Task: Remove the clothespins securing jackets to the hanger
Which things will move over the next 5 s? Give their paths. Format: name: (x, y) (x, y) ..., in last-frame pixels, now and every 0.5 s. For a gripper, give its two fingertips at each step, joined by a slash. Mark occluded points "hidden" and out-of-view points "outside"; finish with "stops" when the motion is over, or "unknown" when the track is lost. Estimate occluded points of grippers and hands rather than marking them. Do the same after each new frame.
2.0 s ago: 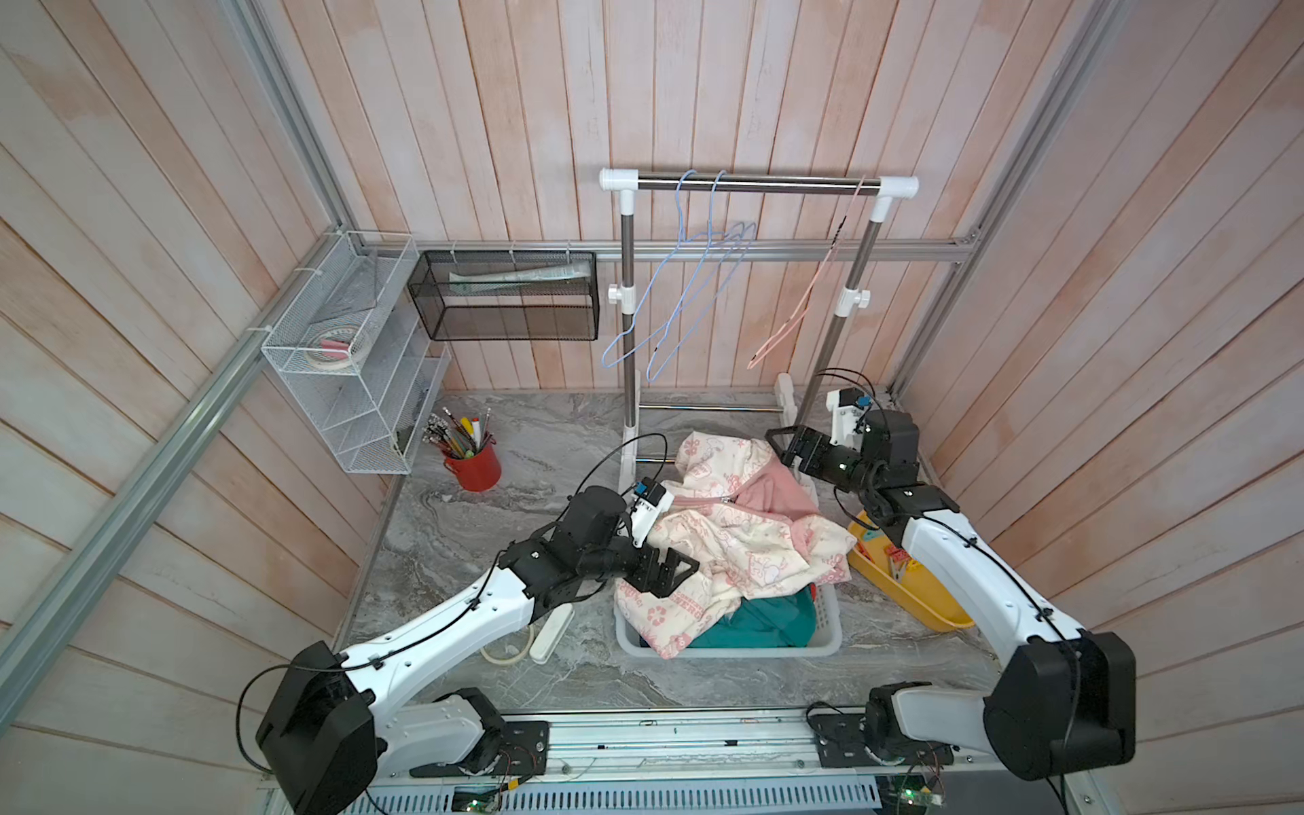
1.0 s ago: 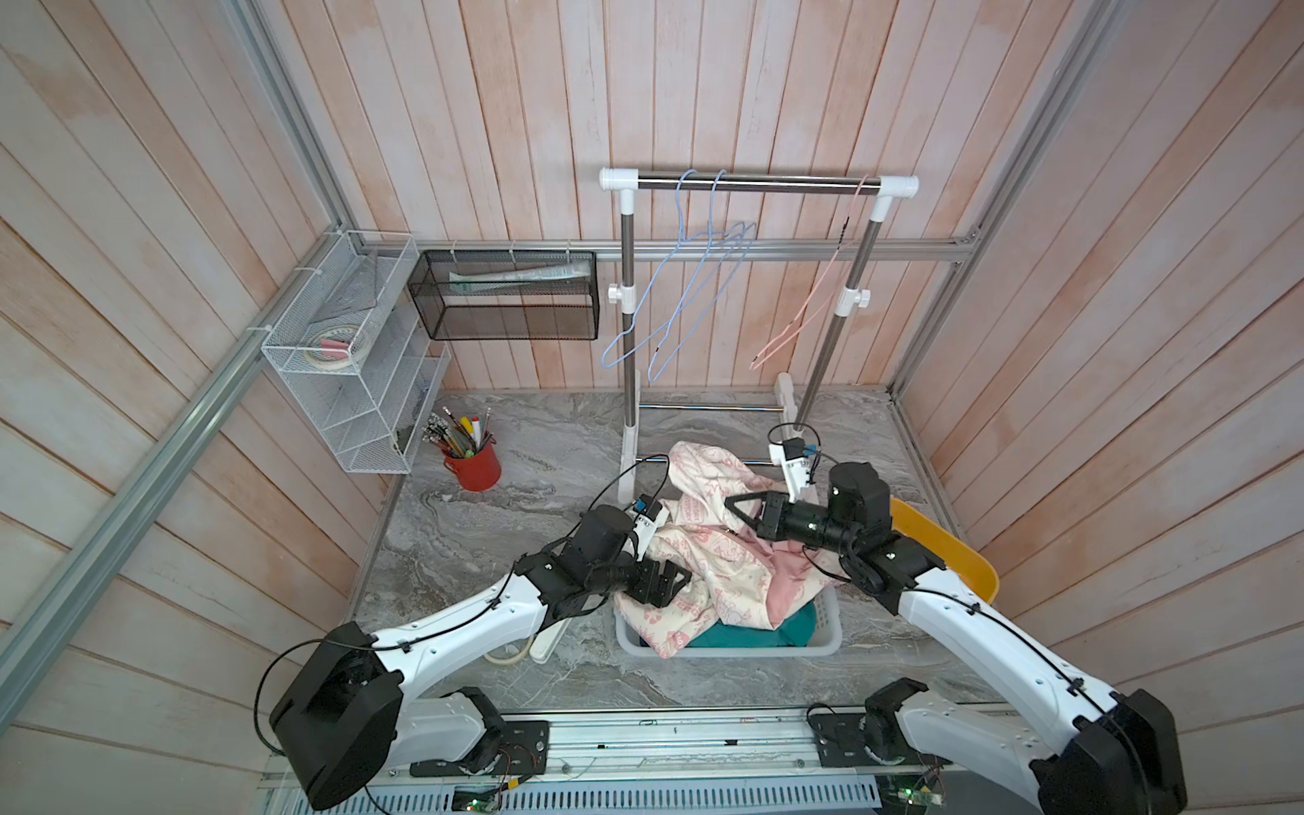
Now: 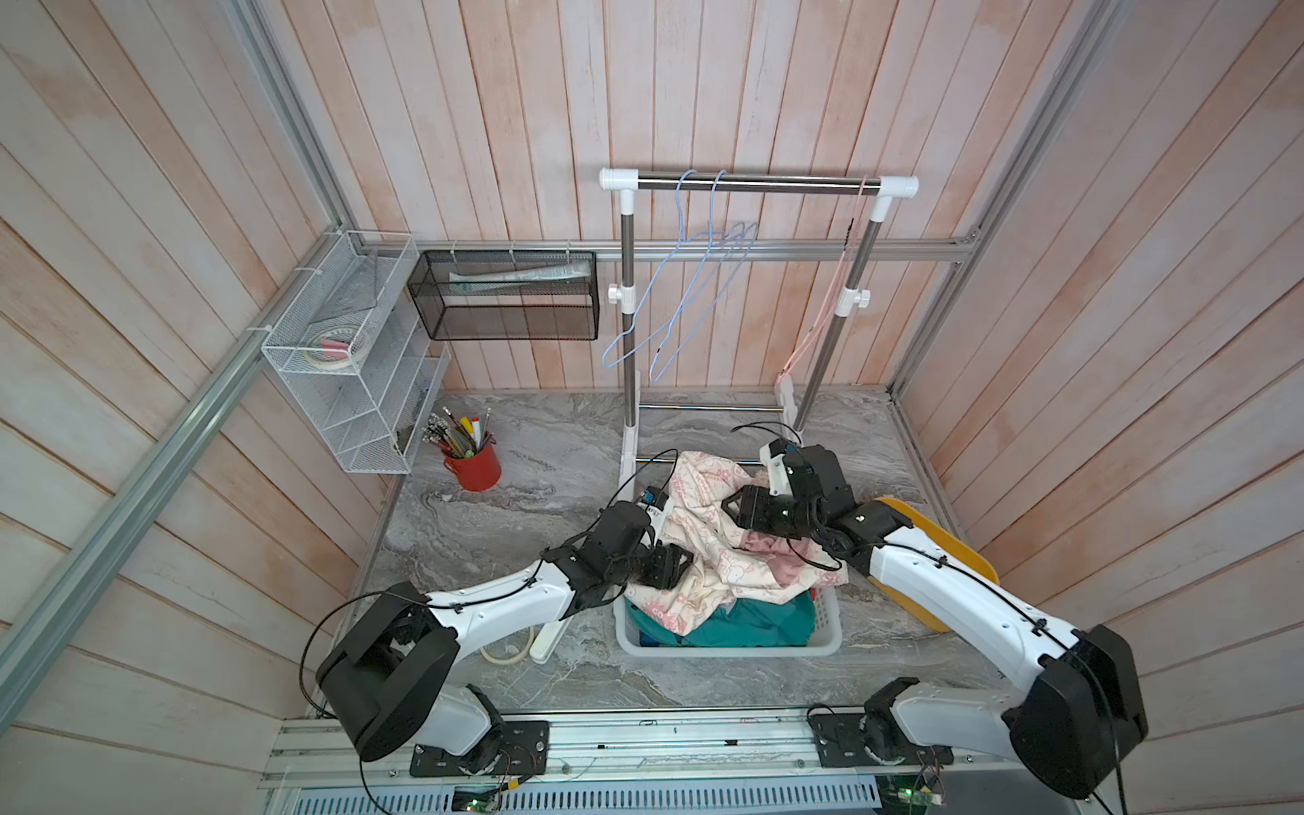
pink floral jacket: (725, 544) (726, 545) (725, 549) (723, 546) (715, 532) (712, 526) (717, 520) (721, 519) (715, 517) (707, 517) (700, 523)
white laundry basket: (727, 577) (724, 577) (722, 577) (721, 570) (721, 555) (719, 548) stops
teal jacket: (731, 611) (728, 611) (726, 612) (726, 606) (727, 590) stops
robot's left gripper: (664, 548)/(691, 558) (659, 550)/(686, 559) (657, 550)/(684, 560) (661, 547)/(688, 554) (668, 549)/(688, 553) (668, 550)/(685, 551) (671, 545)/(687, 547) (672, 545)/(686, 546) (671, 547)/(683, 548) (668, 544)/(680, 545) (636, 559)/(670, 566)
robot's right gripper: (723, 506)/(745, 511) (724, 460)/(750, 464) (692, 499)/(705, 499) (683, 511)/(693, 511) (679, 517)/(692, 515) (673, 517)/(688, 515) (674, 507)/(705, 504) (745, 454)/(780, 457) (751, 526)/(771, 528) (730, 526)/(751, 531) (727, 523)/(748, 528)

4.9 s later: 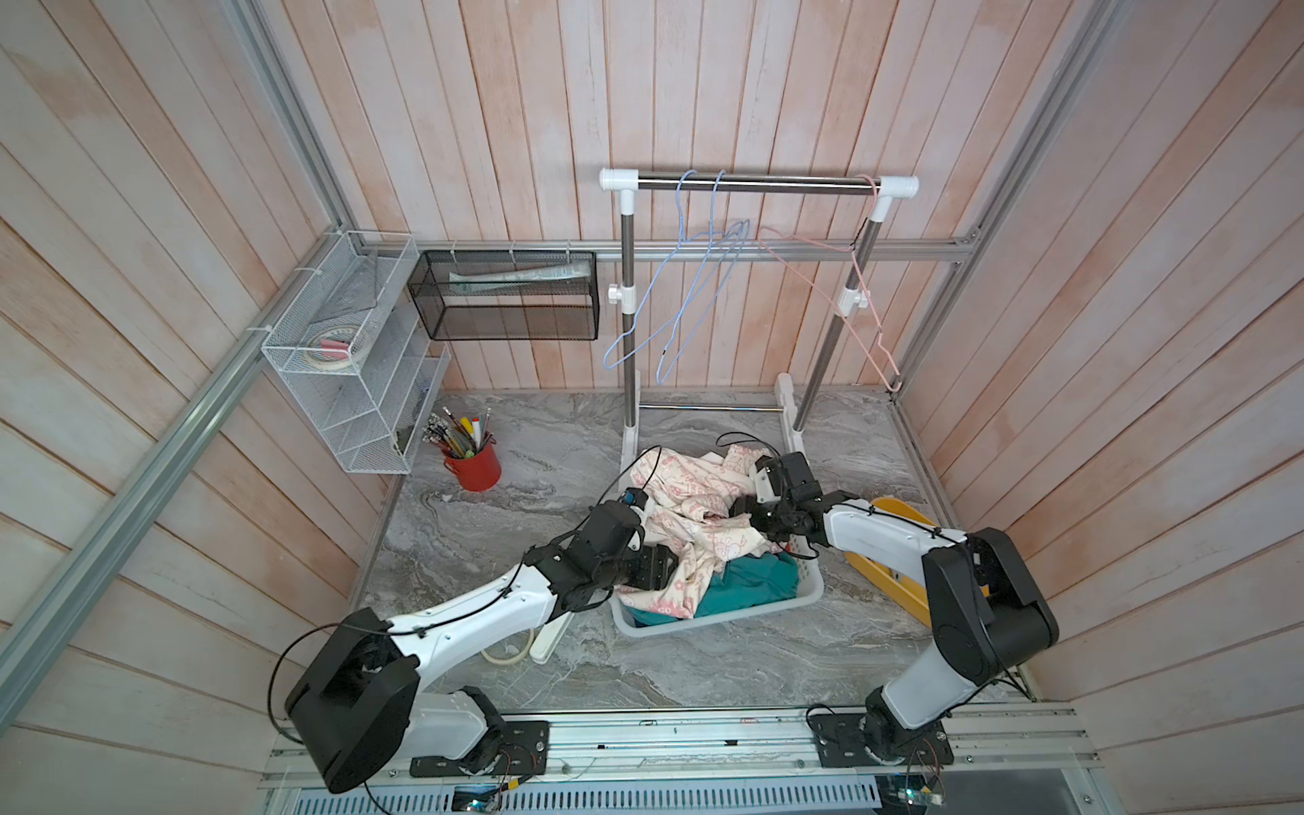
pink floral jacket: (701, 524) (697, 522) (699, 527) (702, 532) (710, 534) (723, 530) (719, 534) (718, 530) (717, 526) (723, 537) (728, 542)
robot's left gripper: (645, 554)/(678, 561) (604, 507)/(640, 507) (635, 465)/(671, 465) (689, 488)/(694, 489) (693, 536)/(694, 536) (691, 534)/(692, 534) (691, 534)/(692, 534) (692, 534)/(693, 535) (692, 525)/(692, 525) (695, 536)/(696, 536) (697, 539)/(698, 539)
robot's right gripper: (726, 524)/(746, 529) (737, 521)/(757, 528) (736, 520)/(757, 527) (736, 520)/(758, 526) (748, 517)/(778, 527) (729, 453)/(761, 457) (719, 480)/(737, 481) (720, 482)/(730, 483) (712, 473)/(715, 473) (720, 486)/(722, 486) (721, 505)/(726, 505)

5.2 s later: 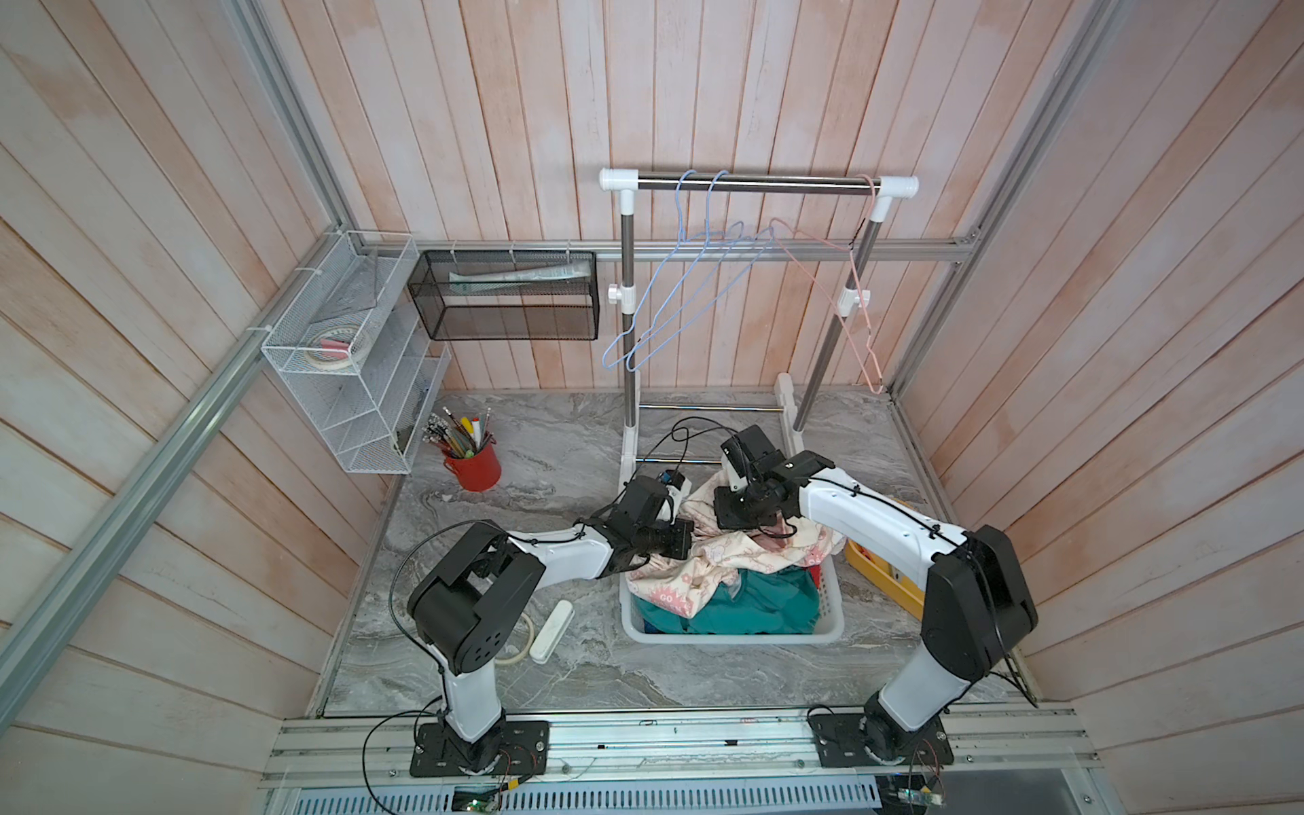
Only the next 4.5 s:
pink floral jacket: (729, 542) (718, 536) (705, 526) (701, 525) (710, 527) (718, 522) stops
white laundry basket: (731, 562) (731, 557) (728, 544) (725, 535) (731, 541) stops
teal jacket: (736, 599) (735, 591) (733, 577) (731, 569) (738, 575) stops
robot's left gripper: (698, 539)/(698, 539) (697, 540)/(698, 540) (692, 523)/(693, 523) (671, 514)/(693, 515) (621, 497)/(661, 501) (576, 477)/(623, 486) (488, 486)/(540, 476) (460, 511)/(509, 497) (463, 502)/(512, 491) (463, 500)/(513, 490)
robot's right gripper: (720, 520)/(724, 520) (719, 530)/(724, 530) (702, 509)/(715, 511) (695, 498)/(718, 503) (715, 496)/(751, 504) (738, 468)/(784, 477) (796, 453)/(843, 464) (859, 482)/(909, 503) (854, 488)/(906, 503) (848, 488)/(900, 501)

